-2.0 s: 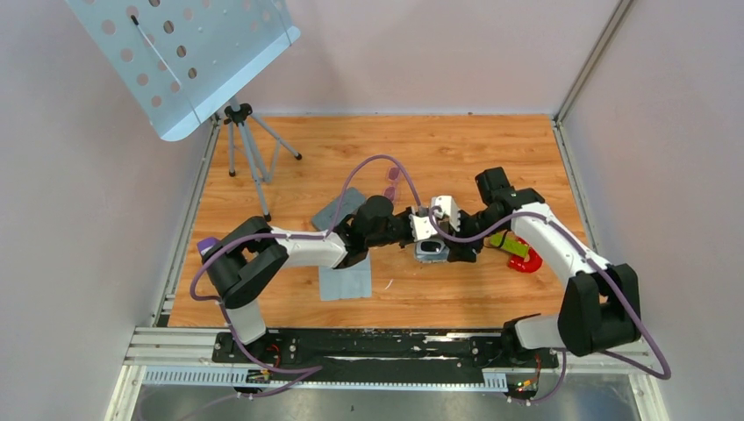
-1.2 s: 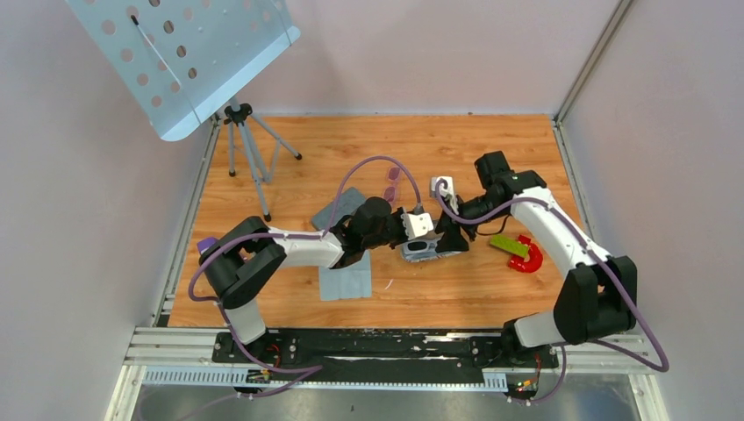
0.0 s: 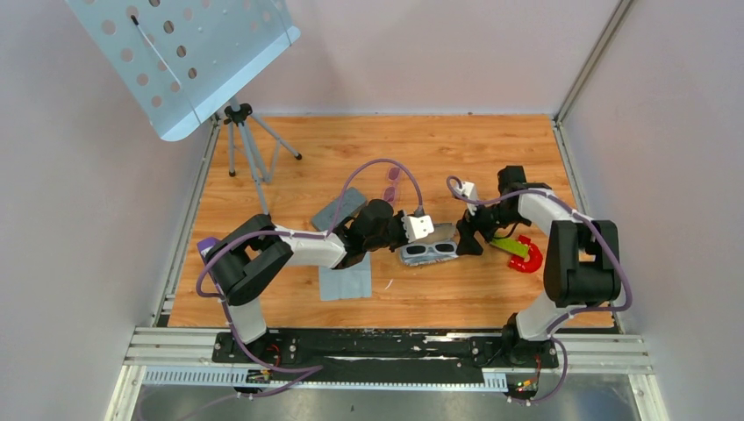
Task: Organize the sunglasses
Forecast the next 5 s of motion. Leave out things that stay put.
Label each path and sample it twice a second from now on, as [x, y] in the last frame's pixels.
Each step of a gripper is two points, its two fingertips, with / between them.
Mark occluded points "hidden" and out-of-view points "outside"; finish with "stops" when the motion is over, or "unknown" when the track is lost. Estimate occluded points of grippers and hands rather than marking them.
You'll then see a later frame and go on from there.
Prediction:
flag-patterned glasses case: [429, 245] [429, 245] [428, 246] [428, 247] [427, 248] [429, 250] [431, 253] [433, 255] [435, 260] [437, 264] [439, 269]
white-framed sunglasses: [430, 249] [430, 249] [429, 250] [429, 250] [428, 251] [429, 253] [431, 256] [433, 259] [437, 264] [438, 268] [439, 272]
robot's left gripper: [416, 229]/[417, 231] [416, 229]/[416, 231] [416, 230]/[417, 232] [416, 231]/[416, 233] [415, 231]/[416, 233] [415, 231]/[416, 233] [416, 232]/[417, 234] [420, 239]/[421, 241] [422, 246]/[423, 248] [425, 257]/[425, 258] [426, 259]/[426, 261]
robot's right gripper: [457, 252]/[465, 233] [458, 251]/[466, 233] [455, 249]/[464, 231] [459, 256]/[465, 234] [456, 261]/[460, 240] [455, 253]/[462, 234] [460, 249]/[466, 225] [455, 241]/[455, 217] [456, 247]/[454, 222] [465, 259]/[466, 231] [463, 273]/[461, 246]

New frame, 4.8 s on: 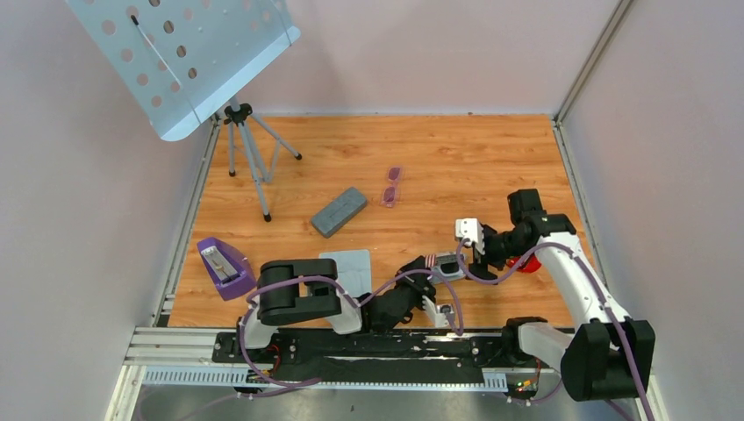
robot's left gripper: [425, 259]/[425, 261] [426, 260]/[426, 261] [424, 268]/[424, 269] [420, 255]/[420, 268] [373, 233]/[389, 250] [373, 240]/[397, 248] [390, 258]/[404, 259] [393, 240]/[411, 245] [409, 227]/[419, 242] [423, 244]/[426, 251] [424, 248]/[426, 253]
robot's right gripper: [466, 277]/[466, 248] [451, 271]/[448, 252] [447, 263]/[447, 263] [450, 257]/[450, 257] [454, 239]/[454, 239] [456, 231]/[456, 231] [454, 240]/[454, 240] [450, 246]/[450, 243] stops

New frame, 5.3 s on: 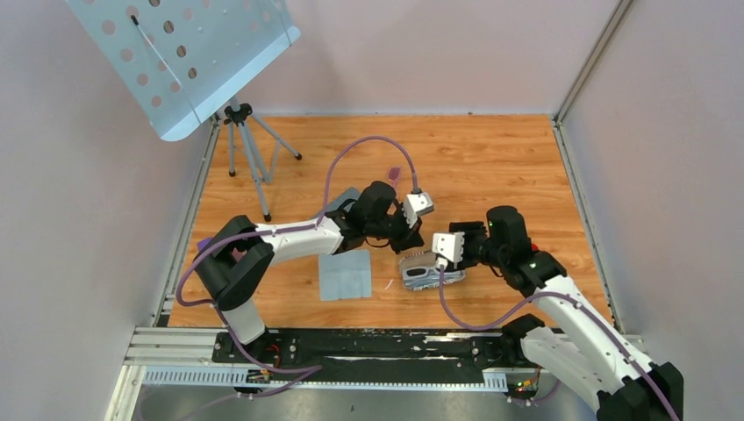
flag-patterned glasses case: [431, 270] [430, 269] [429, 271] [429, 270] [429, 270] [429, 265] [425, 252] stops
white-framed sunglasses: [430, 271] [430, 271] [430, 272] [430, 272] [430, 272] [429, 267] [425, 255] stops
robot's left gripper: [424, 244]/[424, 244] [420, 242]/[424, 248] [421, 248]/[425, 254] [415, 242]/[423, 250] [410, 255]/[415, 261] [410, 262]/[411, 264] [407, 244]/[408, 246] [404, 250]/[405, 252] [399, 252]/[400, 254] [401, 243]/[402, 245] [404, 243]/[404, 245]
robot's right gripper: [449, 248]/[451, 227] [447, 276]/[446, 256] [447, 278]/[445, 262] [448, 280]/[448, 266] [448, 282]/[448, 269] [448, 282]/[448, 269] [443, 265]/[443, 258] [440, 261]/[440, 246] [439, 275]/[437, 253] [439, 273]/[436, 248] [437, 271]/[435, 243]

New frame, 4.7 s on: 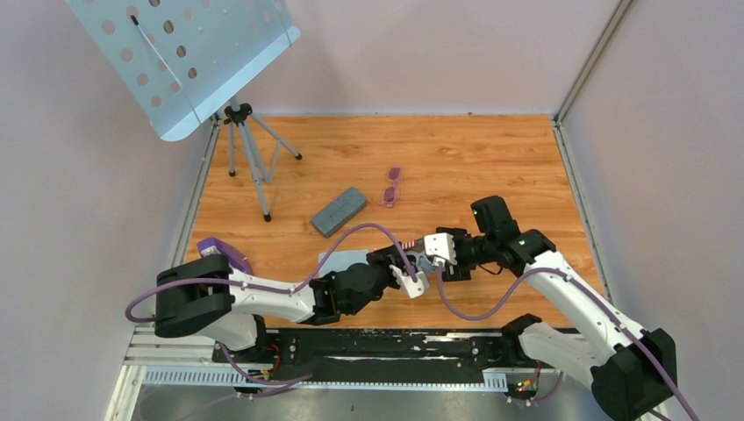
flag-patterned glasses case: [424, 256] [424, 256] [425, 255] [425, 253] [425, 253] [427, 252] [427, 252] [427, 260] [427, 267] [427, 275] [428, 279]
white-framed sunglasses: [424, 259] [424, 259] [425, 259] [425, 259] [425, 259] [427, 258] [427, 258] [426, 265] [425, 272] [424, 280] [426, 283]
robot's left gripper: [403, 244]/[403, 245] [405, 245]/[405, 246] [405, 244]/[406, 245] [405, 243]/[406, 245] [406, 244]/[407, 246] [406, 244]/[407, 246] [406, 244]/[407, 246] [405, 244]/[406, 246] [406, 248]/[406, 249] [407, 266]/[408, 268] [407, 271]/[407, 272]
robot's right gripper: [439, 272]/[436, 246] [437, 273]/[434, 243] [438, 274]/[434, 248] [440, 275]/[437, 247] [435, 268]/[432, 245] [439, 262]/[437, 247] [443, 260]/[441, 251] [444, 260]/[442, 253] [453, 278]/[450, 252] [449, 270]/[445, 243] [443, 279]/[438, 262]

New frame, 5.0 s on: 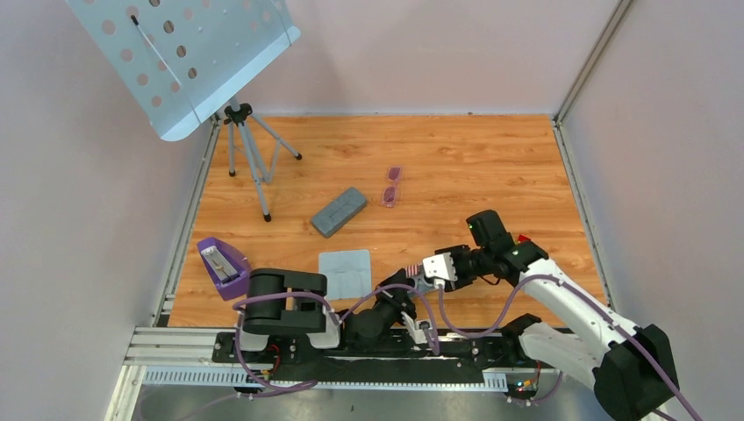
robot's left gripper: [407, 272]/[408, 273] [411, 283]/[411, 285] [415, 296]/[416, 297] [403, 285]/[404, 297] [374, 238]/[395, 255] [410, 259]/[425, 274] [405, 235]/[426, 254] [415, 264]/[430, 279] [420, 271]/[431, 279] [419, 273]/[429, 282] [415, 275]/[426, 287]
robot's right gripper: [442, 278]/[438, 261] [438, 278]/[437, 272] [439, 278]/[438, 276] [437, 264]/[437, 262] [437, 255]/[437, 253] [437, 254]/[436, 252] [436, 255]/[435, 254] [435, 257]/[434, 255] [435, 257]/[434, 256] [442, 268]/[435, 257] [467, 289]/[455, 262]

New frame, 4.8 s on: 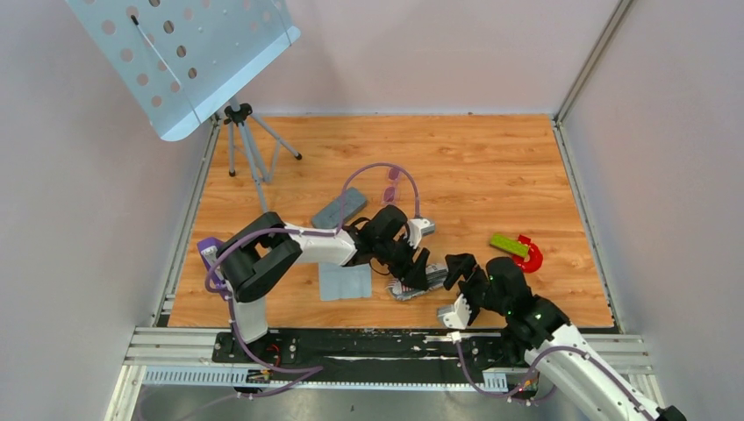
flag-patterned glasses case: [420, 283] [419, 292] [418, 294] [420, 296] [424, 289] [431, 274] [441, 254] [451, 233] [455, 227] stops
grey rectangular glasses case: [338, 212] [338, 212] [338, 212] [338, 212] [338, 212] [338, 212] [338, 213] [338, 214] [350, 218] [371, 225] [386, 228]
robot's left gripper: [416, 276]/[427, 287] [415, 268]/[429, 289] [380, 234]/[403, 256] [327, 244]/[358, 256] [321, 243]/[352, 254] [320, 238]/[352, 255] [325, 208]/[353, 228] [327, 201]/[352, 217] [334, 204]/[353, 216] [363, 207]/[380, 221] [385, 221]/[397, 236]
robot's right gripper: [459, 282]/[446, 257] [472, 288]/[470, 253] [461, 300]/[452, 265] [444, 303]/[426, 275] [436, 297]/[425, 275] [458, 253]/[455, 232] [469, 241]/[468, 212] [467, 244]/[477, 209] [465, 260]/[476, 226] [452, 261]/[460, 232] [435, 237]/[437, 214]

